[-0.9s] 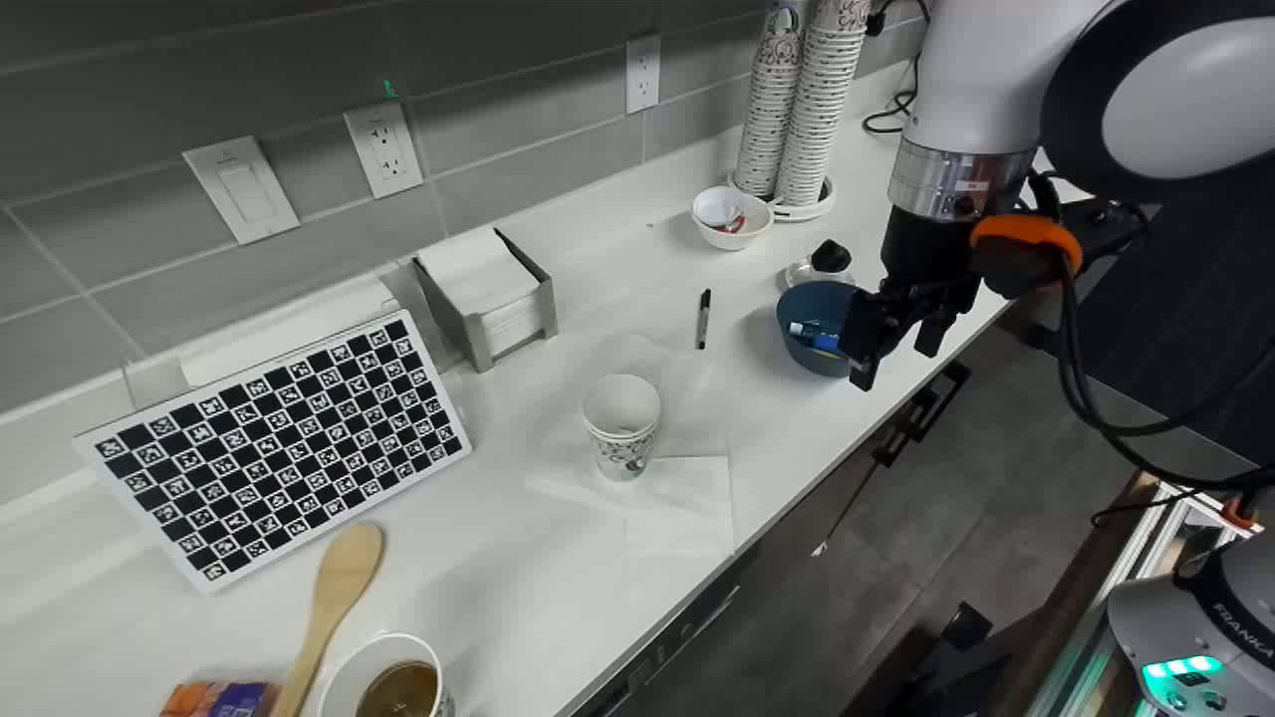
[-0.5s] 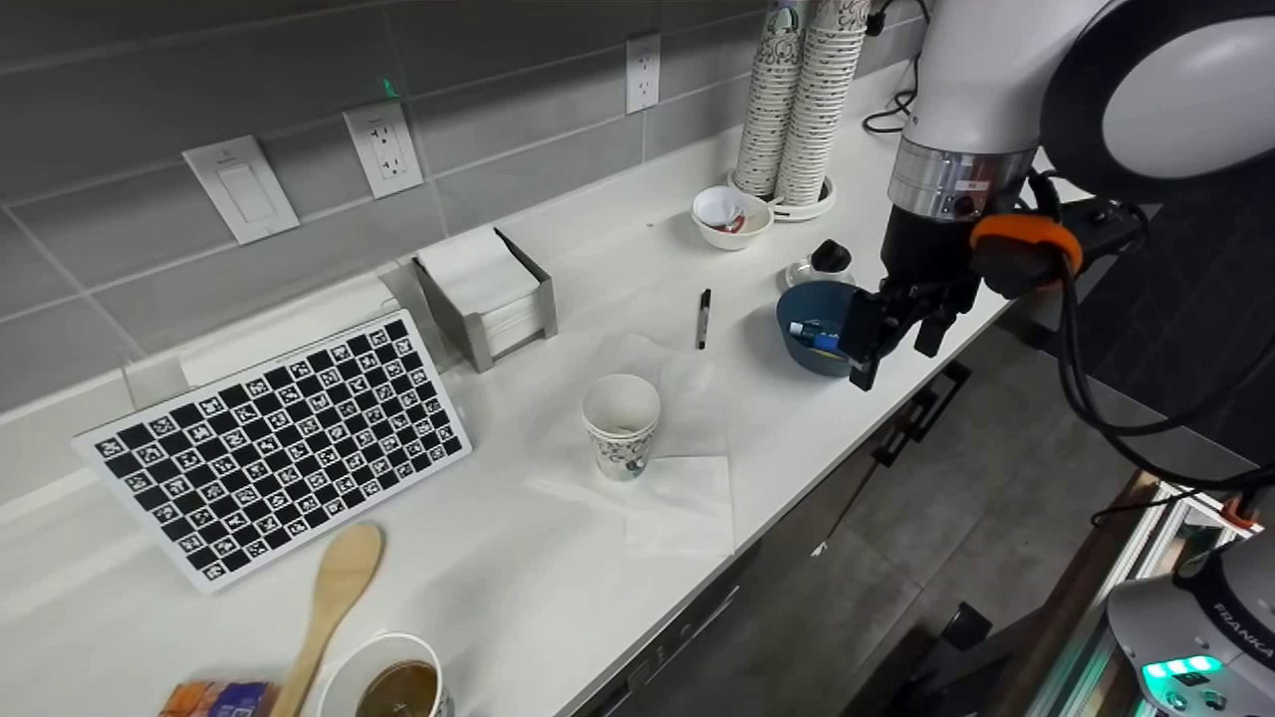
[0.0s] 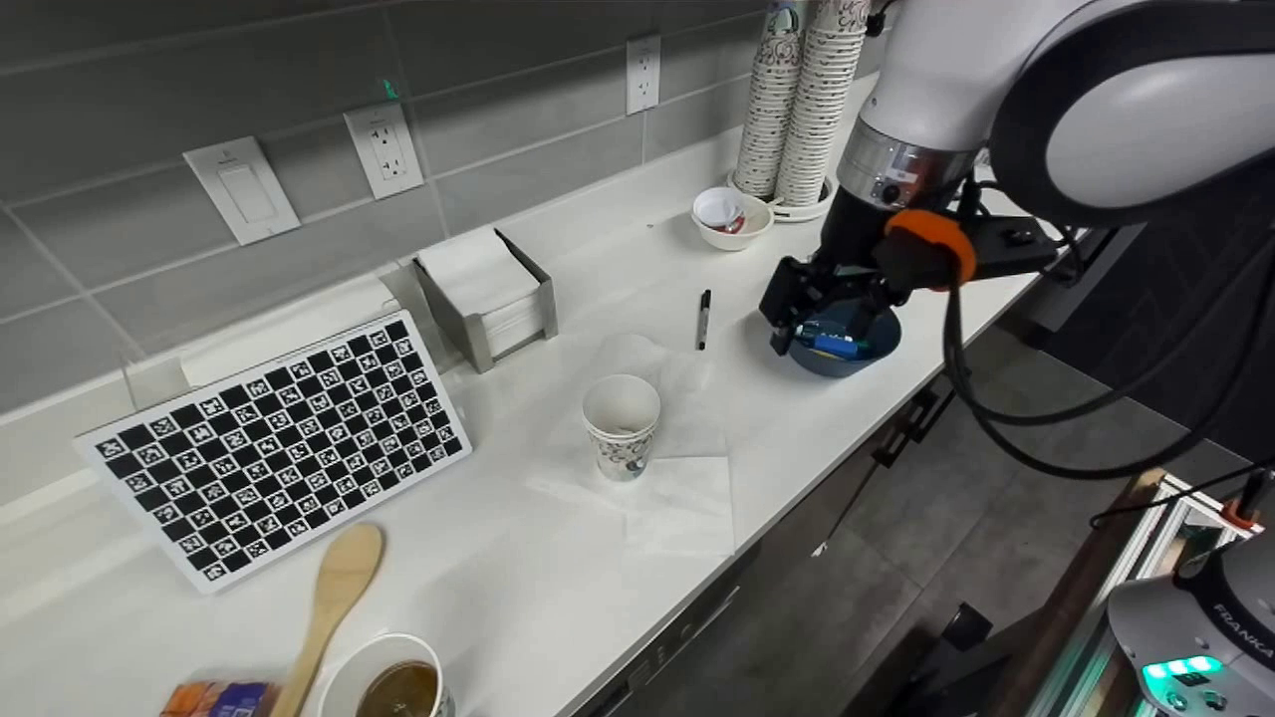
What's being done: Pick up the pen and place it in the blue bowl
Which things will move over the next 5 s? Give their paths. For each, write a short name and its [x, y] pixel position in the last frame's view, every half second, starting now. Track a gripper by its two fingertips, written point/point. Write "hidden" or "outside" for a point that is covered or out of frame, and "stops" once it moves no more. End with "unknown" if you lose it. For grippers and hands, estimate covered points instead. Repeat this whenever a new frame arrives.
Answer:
black and grey pen: [703, 319] [703, 319] [703, 319] [703, 319] [703, 319] [703, 319] [703, 317] [702, 314] [709, 299] [763, 282] [817, 295]
gripper: [851, 333]/[780, 346] [822, 291]/[752, 290] [799, 286]/[733, 278] [758, 304]/[699, 299] [741, 305]/[684, 295] [731, 324]/[686, 313] [707, 322]/[689, 319] [707, 318]/[701, 318] [712, 297]/[705, 296] [766, 286]/[759, 285] [818, 301]/[810, 299]

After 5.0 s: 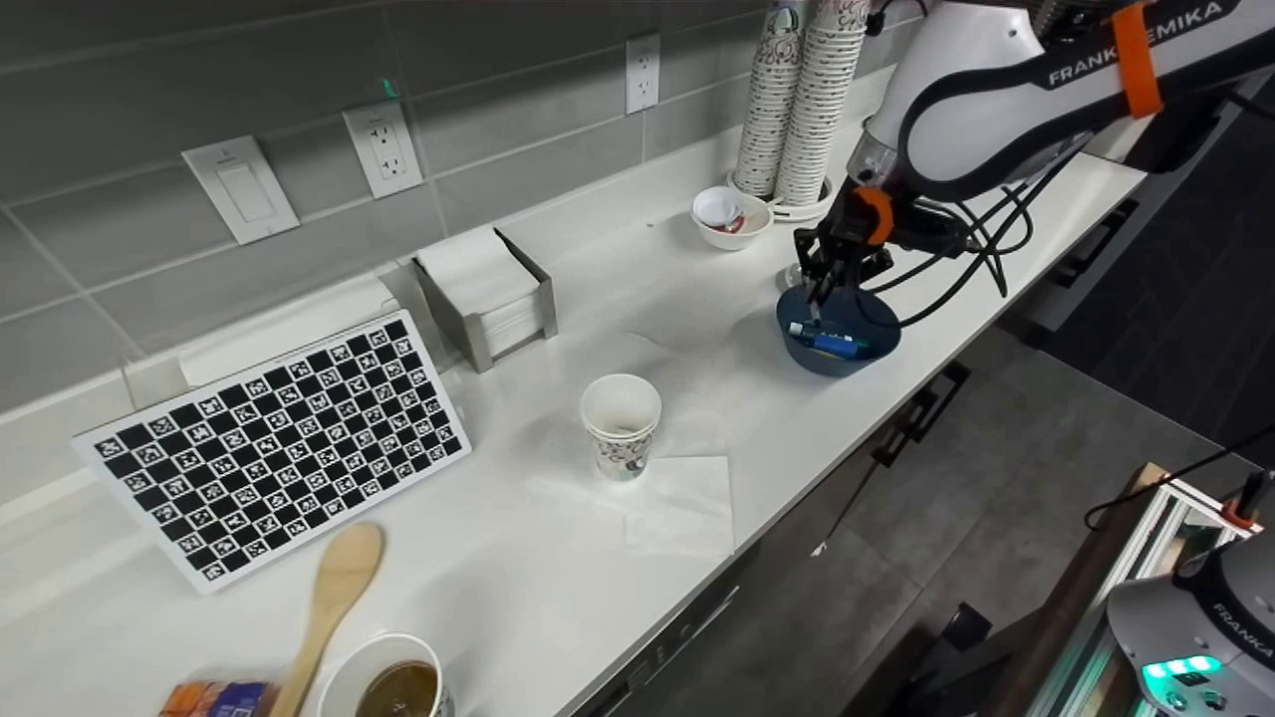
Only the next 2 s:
black and grey pen: [817, 295] [822, 301] [822, 310] [822, 319] [821, 329]
gripper: [818, 301]/[810, 299] [819, 297]/[811, 295] [846, 298]/[839, 297] [857, 310]/[826, 307] [835, 305]/[777, 295]

